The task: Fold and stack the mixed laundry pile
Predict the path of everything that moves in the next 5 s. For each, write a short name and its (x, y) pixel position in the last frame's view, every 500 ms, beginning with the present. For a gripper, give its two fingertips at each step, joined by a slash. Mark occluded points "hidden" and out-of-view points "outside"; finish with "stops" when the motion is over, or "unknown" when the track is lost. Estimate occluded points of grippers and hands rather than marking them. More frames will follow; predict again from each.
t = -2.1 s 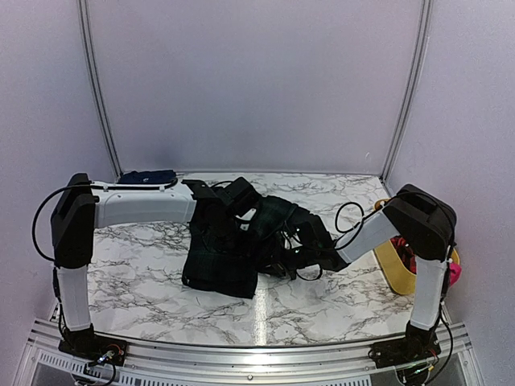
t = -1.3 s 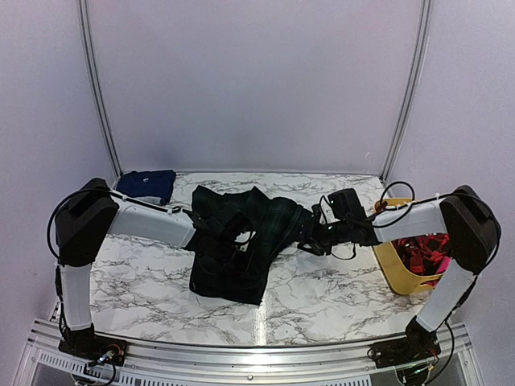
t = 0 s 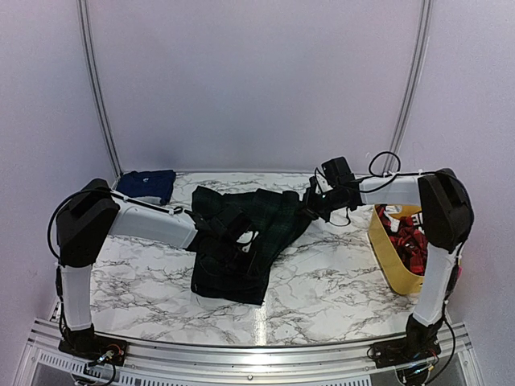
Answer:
dark green plaid garment: (243, 239) (243, 239) (241, 239) (248, 236) (257, 231) (259, 231) (260, 231) (260, 231) (260, 233) stops
robot's left gripper: (258, 278)/(258, 278) (258, 279)/(261, 280) (258, 279)/(263, 280) (235, 245)/(250, 246) (231, 274)/(235, 272) (236, 258)/(240, 256) (255, 255)/(259, 253) (242, 275)/(246, 274) (243, 283)/(247, 283) (220, 252)/(243, 276) (248, 269)/(261, 302)
robot's right gripper: (296, 213)/(297, 213) (294, 213)/(305, 219) (264, 205)/(269, 208) (272, 240)/(274, 242) (277, 220)/(284, 225) (262, 240)/(266, 243) (275, 265)/(278, 267) (277, 266)/(279, 268) (276, 267)/(279, 269) (274, 262)/(279, 264) (267, 255)/(271, 256)

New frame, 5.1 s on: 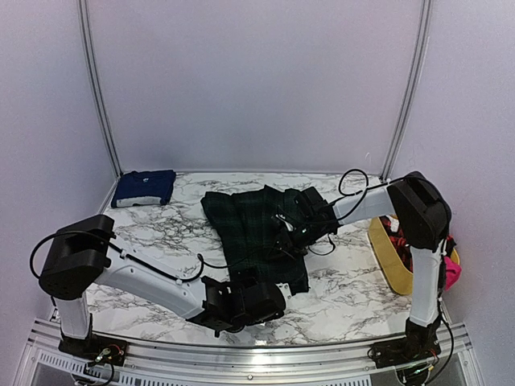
dark green plaid garment: (261, 235) (260, 236) (264, 245) (267, 258) (263, 269) (265, 270) (267, 267) (267, 266) (267, 266) (267, 263) (265, 257)
robot's left gripper: (254, 272)/(265, 304) (262, 272)/(265, 282) (261, 274)/(262, 274) (262, 270)/(262, 271) (256, 269)/(257, 269) (259, 263)/(259, 263) (263, 238)/(263, 240) (230, 192)/(251, 212) (208, 206)/(234, 207) (232, 259)/(250, 253) (221, 241)/(244, 233)
robot's right gripper: (267, 258)/(270, 259) (267, 260)/(270, 261) (266, 233)/(273, 235) (254, 279)/(258, 279) (245, 284)/(250, 283) (259, 229)/(268, 229) (260, 250)/(264, 250) (291, 201)/(300, 206) (277, 196)/(285, 200) (276, 261)/(285, 264) (268, 241)/(280, 244)

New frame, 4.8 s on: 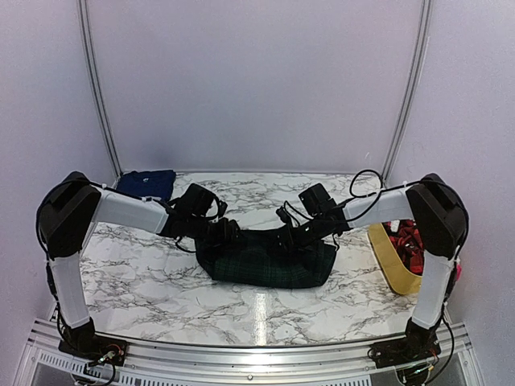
dark green plaid garment: (266, 257) (265, 256) (265, 256) (265, 256) (265, 256) (263, 255) (255, 253) (249, 252) (249, 253) (249, 253) (243, 241)
robot's left gripper: (230, 247)/(246, 241) (196, 240)/(220, 229) (219, 225)/(242, 217) (187, 258)/(211, 246) (197, 260)/(214, 243) (208, 216)/(224, 207) (232, 249)/(238, 247) (178, 244)/(203, 231) (180, 269)/(199, 251) (193, 270)/(209, 250) (212, 265)/(225, 244)
robot's right gripper: (268, 250)/(279, 253) (286, 232)/(299, 236) (306, 235)/(320, 243) (325, 257)/(346, 276) (307, 237)/(330, 248) (283, 215)/(298, 220) (287, 247)/(291, 248) (272, 242)/(274, 242) (275, 236)/(289, 235) (266, 246)/(276, 245) (263, 259)/(271, 258)

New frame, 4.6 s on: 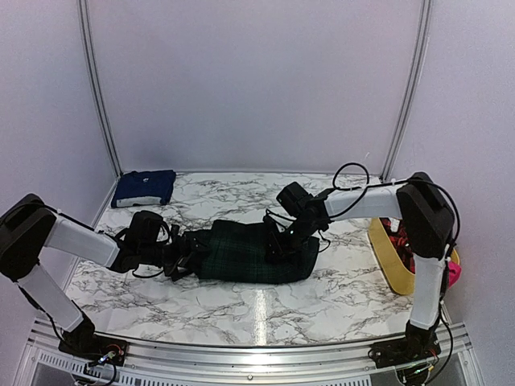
dark green plaid garment: (249, 253) (242, 238) (234, 222) (225, 205) (198, 180) (175, 163) (163, 160) (150, 172) (144, 180) (142, 183) (142, 184)
robot's left gripper: (195, 270)/(211, 250) (216, 263)/(227, 246) (221, 243)/(223, 242) (191, 196)/(193, 196) (176, 161)/(178, 161) (158, 151)/(160, 151) (146, 146)/(148, 146) (127, 161)/(129, 161) (102, 169)/(125, 165) (106, 151)/(129, 143) (117, 194)/(138, 187)
robot's right gripper: (266, 259)/(275, 258) (263, 259)/(270, 258) (262, 249)/(274, 248) (293, 214)/(307, 216) (297, 232)/(311, 233) (296, 232)/(310, 233) (296, 233)/(309, 234) (296, 238)/(309, 239) (294, 231)/(308, 233) (292, 227)/(306, 228) (298, 222)/(314, 224)

